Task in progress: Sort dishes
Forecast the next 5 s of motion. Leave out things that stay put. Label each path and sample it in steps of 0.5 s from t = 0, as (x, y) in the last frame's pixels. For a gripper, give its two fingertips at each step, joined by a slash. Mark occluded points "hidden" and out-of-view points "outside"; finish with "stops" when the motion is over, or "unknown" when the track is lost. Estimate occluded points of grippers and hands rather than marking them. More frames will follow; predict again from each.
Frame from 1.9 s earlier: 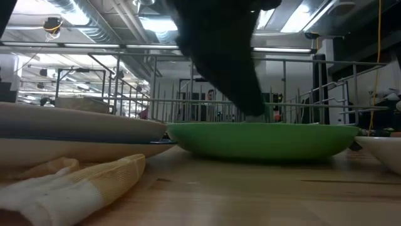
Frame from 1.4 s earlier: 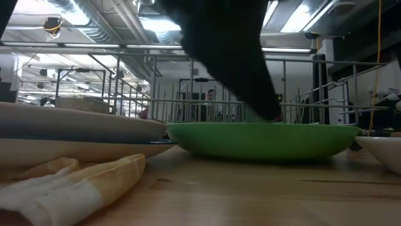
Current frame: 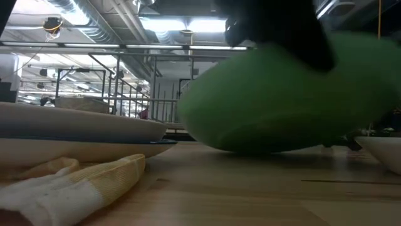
light green plate: (291, 94) (294, 70) (307, 33) (285, 5) hidden (212, 9) (221, 42) (224, 66) (221, 84) (222, 87) (223, 83)
robot's left gripper: (332, 68)/(332, 68) outside outside outside outside outside (228, 7)/(228, 7) (223, 38)/(223, 38) (218, 53)/(218, 53) (219, 52)/(219, 52) (226, 47)/(226, 47)

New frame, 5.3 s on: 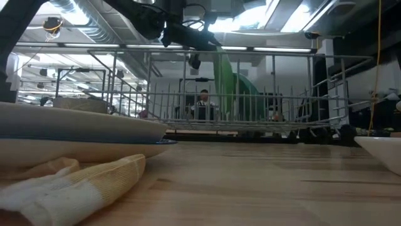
light green plate: (224, 82) (216, 90) (219, 91) (224, 84) (220, 90) (216, 96) stops
robot's left gripper: (221, 50)/(221, 50) (215, 68)/(215, 68) (218, 48)/(218, 48) (222, 57)/(222, 57) (217, 75)/(218, 73) (213, 83)/(218, 75) (207, 81)/(211, 73) (195, 73)/(197, 65) (182, 33)/(185, 22) outside outside

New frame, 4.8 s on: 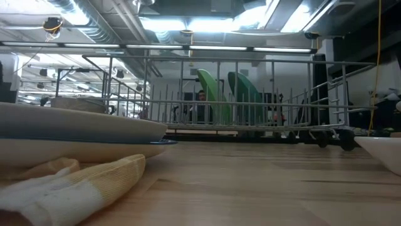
small off-white plate: hidden hidden hidden hidden hidden hidden hidden hidden hidden (387, 121) (379, 120)
brown plate: (397, 135) (397, 135) (397, 135) (397, 135) (397, 135) (397, 135) (397, 135) (397, 135) (397, 135) (388, 135) (376, 134)
large white dish: (390, 152) (390, 152) (390, 152) (390, 152) (390, 152) (390, 152) (390, 152) (390, 152) (390, 152) (379, 157) (364, 160)
robot's left gripper: outside outside (398, 9)/outside outside outside outside outside outside outside outside outside

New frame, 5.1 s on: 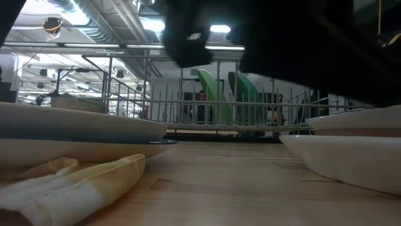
small off-white plate: (376, 120) (381, 116) (386, 111) (388, 104) (382, 86) (382, 76) (381, 55) (374, 41) (367, 26) (376, 6) hidden
large white dish: (360, 161) (357, 162) (354, 163) stops
robot's left gripper: outside (394, 113)/(384, 129) (378, 124)/(372, 143) (368, 113)/(364, 134) (356, 110)/(353, 124) (356, 110)/(352, 124) (377, 74)/(374, 89) (384, 72)/(390, 83) outside outside outside

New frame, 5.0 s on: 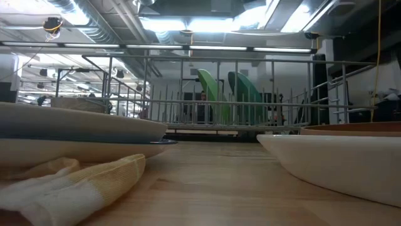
small off-white plate: hidden (370, 1) (345, 13) (332, 22) hidden (148, 0) (154, 25) (161, 65) (167, 80) (171, 89) (174, 92)
robot's left gripper: outside outside outside outside outside outside (155, 4)/(157, 2) (173, 54)/(175, 52) (181, 66)/(182, 64) (176, 73)/(178, 71) (174, 76)/(176, 74)
robot's right gripper: outside outside outside outside (346, 27)/(350, 38) (344, 14)/(345, 25) (332, 15)/(333, 25) stops

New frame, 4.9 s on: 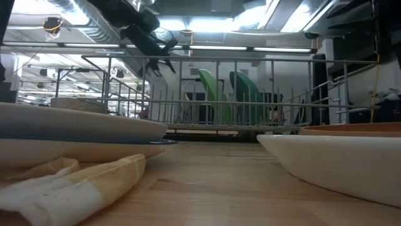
brown plate: (367, 132) (367, 132) (367, 132) (367, 132) (367, 132) (367, 132) (367, 132) (367, 132) (367, 128) (369, 106) (372, 85)
robot's left gripper: (174, 75)/(176, 73) (172, 80)/(175, 77) (169, 80)/(174, 76) (163, 75)/(170, 68) (161, 60)/(167, 52) (197, 17)/(199, 4) outside outside outside outside outside
robot's right gripper: (329, 16)/(330, 26) (329, 16)/(330, 26) (329, 16)/(330, 26) (329, 16)/(330, 25) (340, 3)/(340, 15) outside/(377, 12) outside outside outside outside outside

